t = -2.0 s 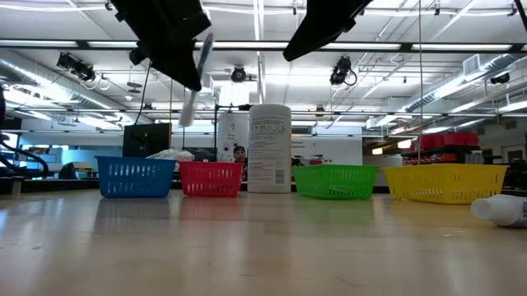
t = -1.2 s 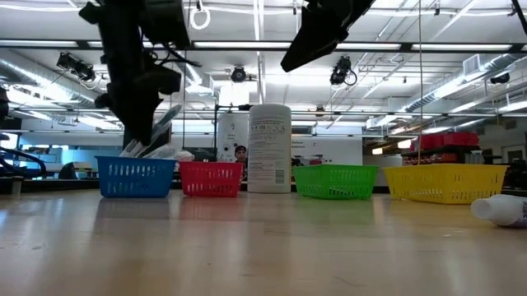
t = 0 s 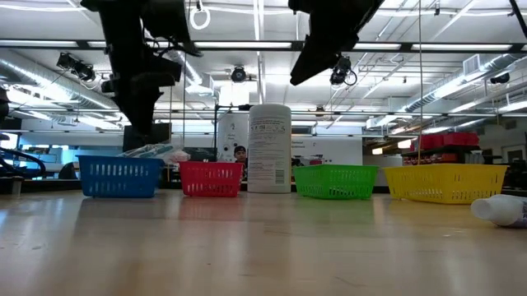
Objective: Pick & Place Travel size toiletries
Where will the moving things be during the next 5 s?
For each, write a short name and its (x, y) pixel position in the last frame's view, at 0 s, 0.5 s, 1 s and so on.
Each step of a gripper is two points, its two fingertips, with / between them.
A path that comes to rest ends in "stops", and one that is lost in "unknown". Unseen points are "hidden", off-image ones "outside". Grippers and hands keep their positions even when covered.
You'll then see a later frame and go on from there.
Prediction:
white toiletry tube: (506, 210) (506, 210) (506, 210) (506, 210) (504, 210) (486, 205) (424, 183) (362, 161) (311, 144) (293, 138) (282, 131)
robot's left gripper: (141, 134)/(146, 135) (153, 121)/(155, 122) (160, 116)/(163, 116) (183, 108)/(185, 107) (191, 108)/(196, 107) (193, 108)/(198, 108) (214, 95)/(219, 93) (235, 77)/(239, 72) (241, 102)/(247, 95) (257, 122)/(267, 114) (264, 116)/(277, 104)
robot's right gripper: (294, 76)/(293, 82) (330, 108)/(323, 110) (472, 126)/(454, 135) outside outside/(512, 191) outside/(511, 220) outside/(508, 222) (444, 201)/(430, 202) (302, 145)/(303, 142) (292, 144)/(293, 141) (283, 136)/(284, 134)

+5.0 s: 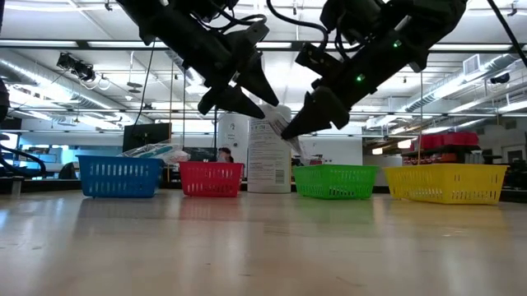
robot's left gripper: (264, 116)/(277, 104) (269, 112)/(276, 105) (270, 111)/(276, 105) (246, 130)/(250, 128) (200, 120)/(205, 120) (202, 142)/(209, 144) (207, 129)/(215, 131) (152, 73)/(144, 58) outside outside outside
robot's right gripper: (284, 137)/(285, 135) (280, 132)/(281, 130) (278, 130)/(280, 128) (277, 134)/(281, 133) (280, 139)/(285, 138) (279, 138)/(283, 138) (280, 140)/(283, 142) (279, 139)/(283, 141) (280, 140)/(285, 143) (280, 132)/(284, 136) (286, 125)/(287, 130)

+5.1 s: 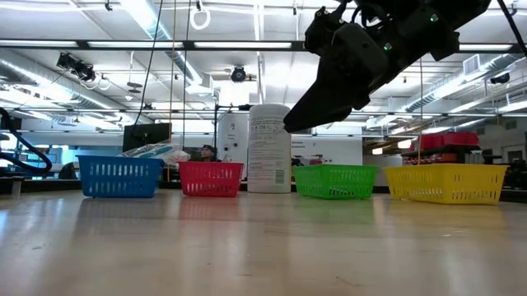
small flat toiletry box: hidden hidden (166, 116) (238, 26) (275, 32) (285, 67) (282, 44) (279, 26) (276, 8) (279, 10) (278, 13)
robot's left gripper: outside outside (213, 112)/(216, 114) (245, 18)/(249, 17) (295, 23)/(298, 20) (300, 59)/(301, 54) (293, 33)/(293, 27) (292, 11)/(290, 5) outside outside outside
robot's right gripper: (286, 124)/(287, 130) (279, 105)/(279, 115) (289, 100)/(283, 110) (314, 88)/(310, 94) (331, 55)/(330, 59) (364, 88)/(365, 93) (312, 73)/(312, 82) (288, 50)/(292, 60) (271, 28)/(274, 41) (271, 34)/(273, 44) (268, 17)/(269, 29)

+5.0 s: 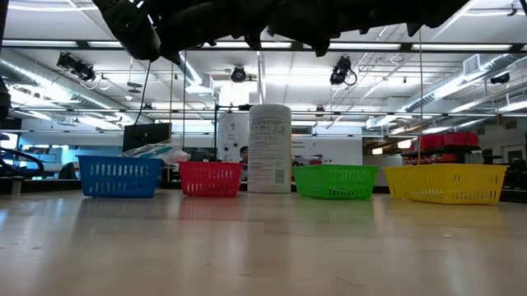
small flat toiletry box: (278, 13) (278, 14) (278, 15) (294, 37) (364, 96) hidden hidden hidden hidden hidden hidden
robot's left gripper: outside outside outside (296, 14)/(294, 1) (283, 83)/(290, 79) (279, 98)/(285, 95) (277, 104)/(283, 100) (250, 52)/(256, 45) (172, 21)/(176, 13) (155, 49)/(157, 42) (155, 55)/(154, 47)
robot's right gripper: (268, 17)/(269, 29) (268, 16)/(268, 21) (268, 16)/(268, 20) (272, 36)/(273, 39) (355, 120)/(356, 119) (424, 150)/(426, 149) (430, 163)/(434, 160) (375, 111)/(379, 111) (362, 81)/(362, 81) (385, 45)/(382, 48) (421, 23)/(414, 30)

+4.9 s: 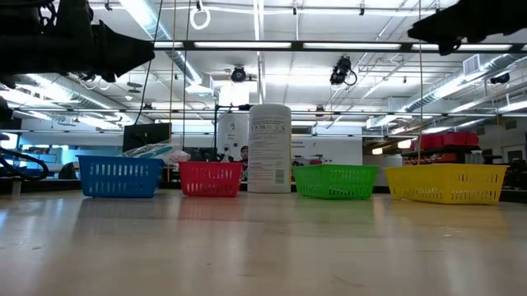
robot's left gripper: (155, 55)/(154, 48) (155, 54)/(154, 46) (156, 72)/(156, 65) (156, 88)/(155, 83) stops
robot's right gripper: (407, 30)/(403, 35) (438, 35)/(430, 41) (435, 57)/(425, 63) stops

